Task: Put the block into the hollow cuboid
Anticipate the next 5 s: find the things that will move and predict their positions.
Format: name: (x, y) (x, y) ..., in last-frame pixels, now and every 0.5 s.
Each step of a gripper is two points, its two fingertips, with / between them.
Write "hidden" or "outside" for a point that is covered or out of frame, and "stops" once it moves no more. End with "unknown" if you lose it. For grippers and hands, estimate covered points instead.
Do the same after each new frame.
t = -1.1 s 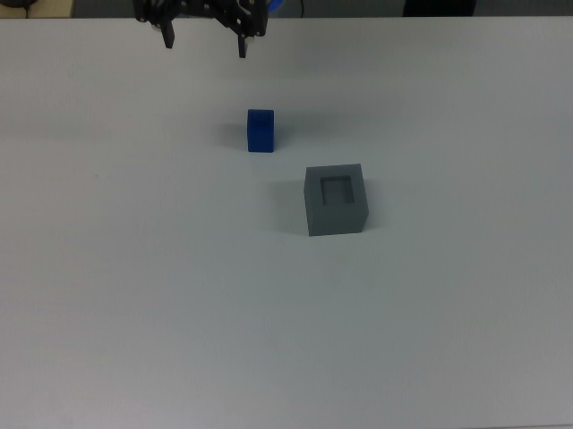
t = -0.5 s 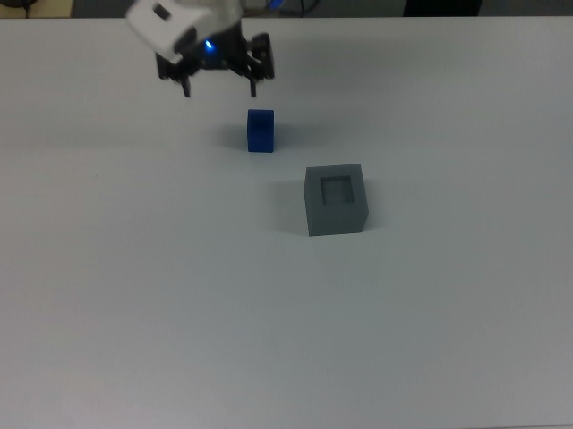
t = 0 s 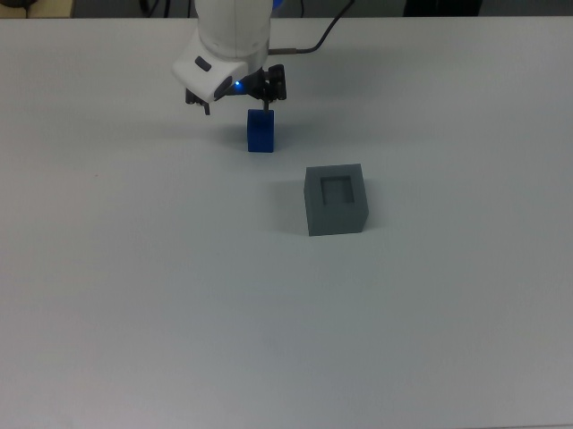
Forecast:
blue block: (261, 131) (261, 131) (258, 132) (252, 134) (269, 131) (305, 155) (337, 179) (338, 184) (333, 182) (339, 178) (339, 181)
gripper: (211, 111)/(264, 108) (227, 120)/(277, 116) (230, 121)/(276, 122) (239, 130)/(264, 131) (252, 126)/(280, 125) (290, 140)/(321, 137) (322, 176)/(353, 172) (318, 176)/(348, 172) (317, 175)/(346, 170) (322, 169)/(351, 164) (324, 174)/(353, 170)

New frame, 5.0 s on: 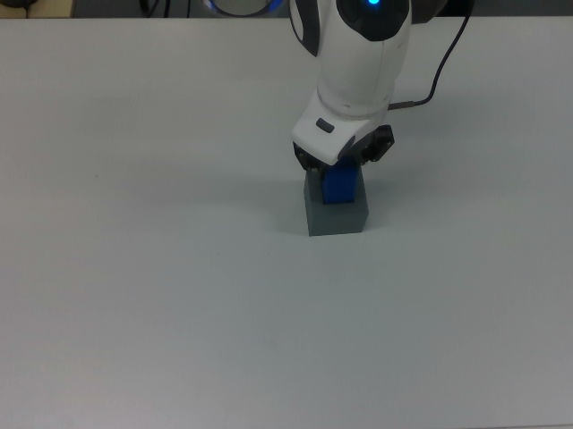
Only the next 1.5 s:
gripper: (324, 174)/(354, 170) (324, 174)/(354, 172) (320, 174)/(358, 173) (278, 127)/(340, 129)

